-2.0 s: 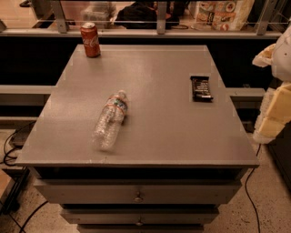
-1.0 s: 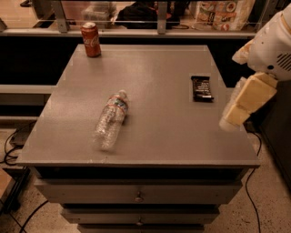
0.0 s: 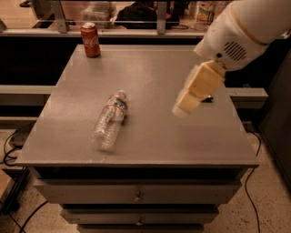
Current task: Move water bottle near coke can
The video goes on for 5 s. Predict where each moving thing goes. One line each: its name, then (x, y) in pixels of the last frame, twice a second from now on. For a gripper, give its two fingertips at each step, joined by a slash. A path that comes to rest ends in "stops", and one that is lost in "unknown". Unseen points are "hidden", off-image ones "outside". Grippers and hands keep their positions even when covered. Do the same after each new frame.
clear plastic water bottle: (110, 120) (110, 120) (110, 120) (110, 120) (110, 120) (110, 121) (109, 123) (121, 113) (115, 114) (119, 109) (124, 90)
robot gripper with yellow fingers: (179, 114)/(180, 107) (147, 104)/(149, 99) (112, 98)/(116, 93) (97, 100)/(102, 95) (95, 105)/(102, 98) (100, 113)/(109, 106) (95, 122)/(107, 113) (94, 124)/(105, 113) (96, 125)/(106, 111) (103, 117)/(111, 103) (109, 97)/(116, 85)

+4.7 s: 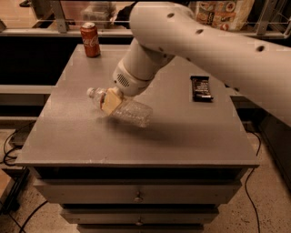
clear plastic water bottle: (121, 107) (126, 81) (132, 56) (131, 58) (127, 56) (125, 54) (121, 51) (118, 50) (119, 52) (119, 55) (119, 58)
robot gripper with yellow fingers: (105, 114)/(113, 101) (111, 88)/(118, 77) (117, 63)/(122, 53) (116, 64)/(121, 54) (112, 61)/(119, 51) (110, 53)/(119, 46) (107, 47)/(118, 42) (104, 44)/(117, 43) (106, 47)/(120, 49) (108, 49)/(123, 55) (108, 51)/(125, 59)

